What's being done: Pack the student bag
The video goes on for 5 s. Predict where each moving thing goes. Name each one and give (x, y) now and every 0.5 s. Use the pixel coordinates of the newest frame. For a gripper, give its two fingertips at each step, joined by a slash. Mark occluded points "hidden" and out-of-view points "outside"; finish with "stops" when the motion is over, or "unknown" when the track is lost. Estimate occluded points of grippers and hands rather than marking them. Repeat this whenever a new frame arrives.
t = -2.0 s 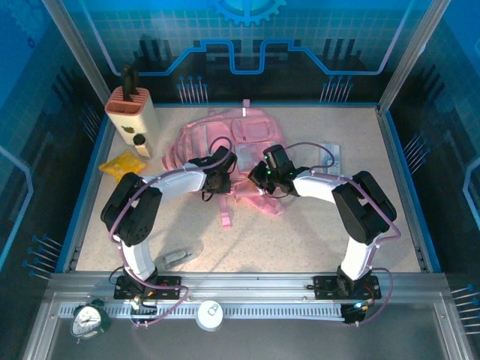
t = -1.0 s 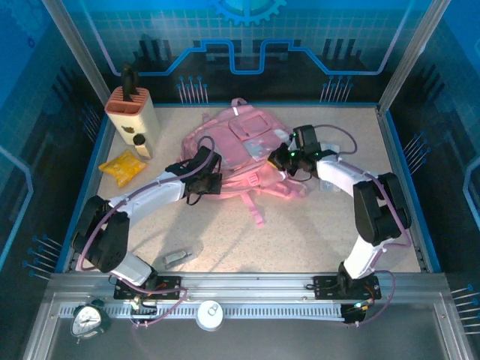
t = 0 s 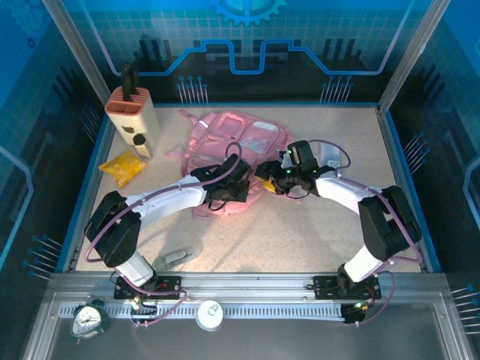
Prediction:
robot's left gripper: (240, 191)/(240, 191) (238, 192)/(238, 192) (224, 190)/(224, 190) (250, 187)/(250, 187) (249, 189)/(249, 189) (217, 188)/(218, 188) (210, 179)/(210, 179) (210, 177)/(210, 177) (202, 177)/(215, 176) (235, 191)/(248, 191) (240, 191)/(256, 191)
robot's right gripper: (255, 176)/(263, 185) (254, 176)/(254, 176) (266, 150)/(268, 152) (268, 166)/(276, 175) (253, 177)/(254, 178) (267, 171)/(267, 171) (264, 172)/(264, 173) (265, 171)/(265, 171) (294, 155)/(305, 163) (312, 168)/(326, 181) (311, 169)/(325, 182)

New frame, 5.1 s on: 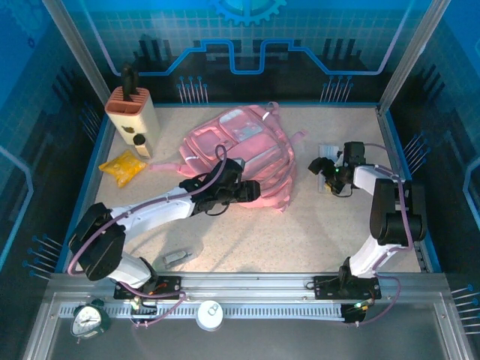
clear flat stationery pack: (329, 169) (325, 185) (323, 194) (312, 200) (302, 209) (301, 211) (301, 211) (300, 211) (299, 211) (298, 209) (307, 200)
robot's left gripper: (241, 190)/(257, 190) (240, 189)/(257, 188) (244, 187)/(261, 186) (244, 191)/(262, 189) (255, 195)/(271, 193) (287, 212)/(300, 209) (292, 211)/(296, 209) (286, 212)/(287, 211) (285, 212)/(287, 212) (285, 212)/(286, 212) (279, 213)/(286, 212)
robot's right gripper: (311, 170)/(325, 184) (301, 199)/(317, 213) (309, 185)/(326, 199) (298, 196)/(313, 205) (291, 204)/(308, 215) (306, 208)/(323, 219) (306, 211)/(320, 220) (301, 213)/(311, 220) (298, 214)/(310, 222) (298, 214)/(303, 217) (310, 209)/(310, 209)

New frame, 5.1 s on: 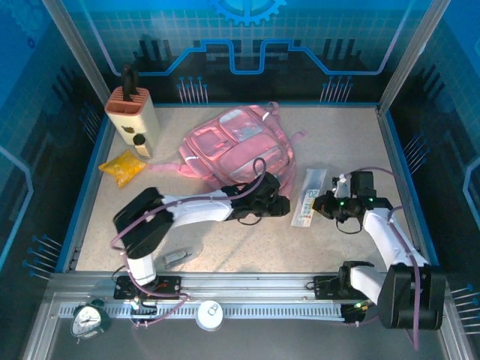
pink backpack: (241, 155) (241, 155) (240, 155) (240, 154) (243, 157) (245, 157) (246, 157) (247, 157) (247, 157) (247, 157) (253, 156)
clear flat stationery pack: (309, 198) (308, 191) (305, 186) (290, 181) (259, 166) hidden hidden hidden hidden hidden hidden
robot's left gripper: (277, 207)/(286, 207) (246, 169)/(260, 177) (249, 169)/(254, 173) (243, 147)/(243, 147) (243, 140)/(244, 140) (244, 140)/(245, 140) (247, 144)/(253, 145) (217, 168)/(233, 163) (208, 179)/(220, 170) (213, 173)/(220, 168) (221, 170)/(221, 170)
robot's right gripper: (312, 206)/(312, 206) (312, 199)/(312, 199) (311, 195)/(311, 195) (294, 193)/(294, 193) (261, 168)/(261, 168) (250, 157)/(253, 159) (269, 162)/(280, 167) (275, 179)/(290, 182) (270, 195)/(286, 197) stops

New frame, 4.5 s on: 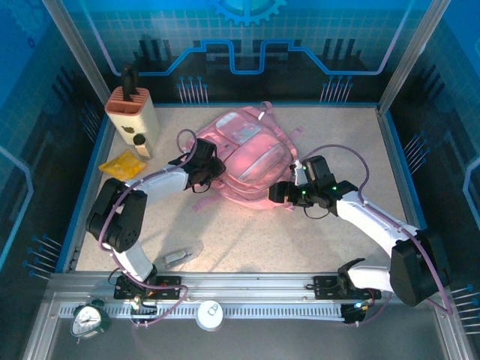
pink backpack: (247, 157) (253, 156) (265, 159) (271, 160) (271, 160) (271, 160) (271, 160) (271, 160) (271, 160) (268, 159) (264, 158)
robot's left gripper: (213, 173)/(220, 168) (221, 170)/(221, 170) (248, 177)/(248, 177) (251, 177)/(251, 177) (251, 177)/(251, 177) (251, 175)/(251, 175) (253, 173)/(253, 173) (253, 173)/(253, 173) (252, 173)/(252, 173) (248, 172)/(248, 172) (246, 171)/(246, 171)
robot's right gripper: (270, 195)/(287, 197) (269, 195)/(287, 198) (272, 184)/(291, 186) (264, 198)/(280, 198) (260, 196)/(270, 197) (251, 192)/(260, 195) (258, 189)/(264, 192) (260, 191)/(263, 191) (264, 192)/(265, 192) (277, 199)/(278, 199) (269, 197)/(275, 196)

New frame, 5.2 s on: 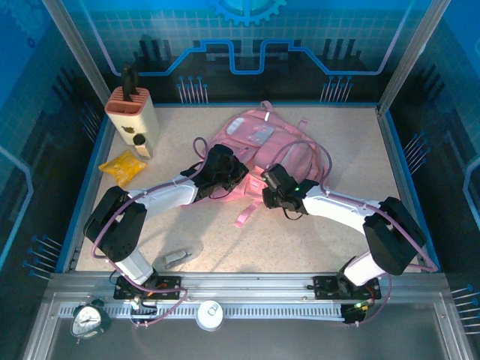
pink backpack: (263, 157) (264, 157) (269, 156) (272, 164) (273, 164) (257, 162) (255, 160) (252, 157) stops
robot's left gripper: (246, 171)/(246, 171) (244, 170)/(244, 170) (235, 157)/(236, 157) (236, 183)/(243, 175) (249, 186)/(249, 186) (224, 172)/(225, 172) (213, 173)/(222, 165) (238, 191)/(246, 180) (240, 184)/(243, 179) (239, 170)/(239, 169) (238, 166)/(238, 166)
robot's right gripper: (269, 195)/(276, 194) (279, 192)/(279, 192) (268, 202)/(269, 202) (257, 203)/(257, 203) (263, 202)/(263, 201) (286, 203)/(286, 203) (264, 199)/(264, 199) (266, 193)/(271, 192) (266, 196)/(272, 194) (253, 187)/(264, 183) (250, 186)/(261, 182)

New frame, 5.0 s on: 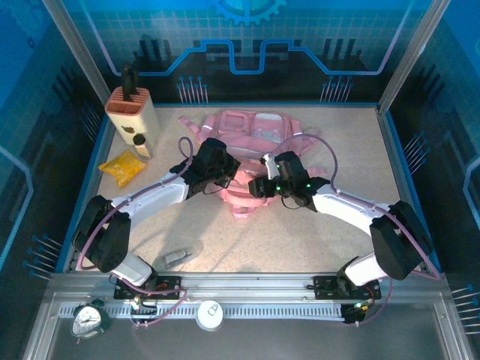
pink backpack: (250, 156) (249, 156) (245, 155) (245, 155) (245, 155) (242, 157) stops
robot's left gripper: (238, 166)/(238, 166) (238, 165)/(238, 165) (237, 165)/(237, 164) (237, 165)/(237, 164) (236, 165)/(237, 164) (229, 170)/(229, 170) (225, 171)/(225, 170) stops
robot's right gripper: (250, 185)/(262, 181) (246, 182)/(262, 178) (248, 175)/(263, 171) (243, 169)/(255, 165) (243, 172)/(252, 168) (236, 183)/(242, 181) (230, 186)/(245, 182) (228, 181)/(246, 177) (229, 177)/(244, 174) (230, 180)/(241, 177) (231, 181)/(237, 180)

